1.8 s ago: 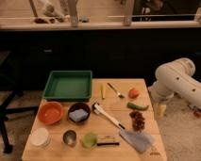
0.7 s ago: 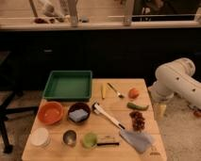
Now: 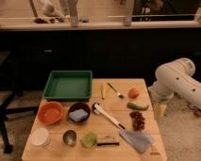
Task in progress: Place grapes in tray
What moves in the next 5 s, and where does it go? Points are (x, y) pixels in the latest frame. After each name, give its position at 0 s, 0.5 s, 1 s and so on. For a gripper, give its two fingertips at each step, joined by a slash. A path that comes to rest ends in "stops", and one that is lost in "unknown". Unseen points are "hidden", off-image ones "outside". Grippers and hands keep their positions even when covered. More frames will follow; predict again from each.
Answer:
robot's right gripper: (155, 118)/(148, 92) (155, 118)/(148, 92) (155, 118)/(148, 92) (163, 118)/(147, 94) (165, 121)/(145, 99) (164, 122)/(143, 101) (163, 122)/(140, 102) (160, 124)/(136, 107) (155, 123)/(131, 111) (152, 122)/(128, 113) (152, 122)/(128, 115)

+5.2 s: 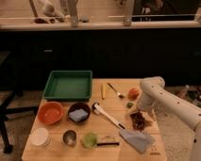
bunch of red grapes: (138, 121) (138, 121) (138, 121) (138, 121) (139, 121) (140, 120) (136, 117) (129, 116) (123, 114) (120, 113) (115, 109)
robot's right gripper: (151, 122)/(128, 116) (150, 122)/(127, 117) (149, 122)/(126, 117) (142, 120)/(130, 117) (138, 118)/(136, 118) (139, 118)/(137, 118) (137, 115)/(136, 114) (132, 112)/(131, 112) (122, 111)/(121, 110) (121, 111)/(120, 110) (120, 110)/(119, 110)

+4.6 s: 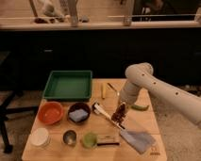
bunch of red grapes: (119, 113) (114, 108) (109, 103) (104, 98) (99, 95) (96, 92) (96, 90) (95, 87) (90, 83) (84, 81) (79, 81)
robot's right gripper: (121, 111)/(119, 110) (119, 109)/(118, 108) (110, 100)/(109, 99) (107, 95)/(106, 94) (101, 93)/(100, 92) (98, 92)/(97, 91) (98, 92)/(97, 91) (99, 86)/(98, 85) (95, 82)/(95, 81) (88, 79)/(87, 78) (81, 79)/(81, 78)

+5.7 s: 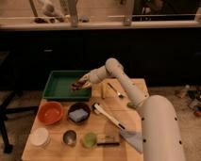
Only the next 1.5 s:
robot's right gripper: (80, 84)/(80, 83) (80, 87)/(79, 82) (82, 92)/(77, 77) (82, 93)/(77, 75)

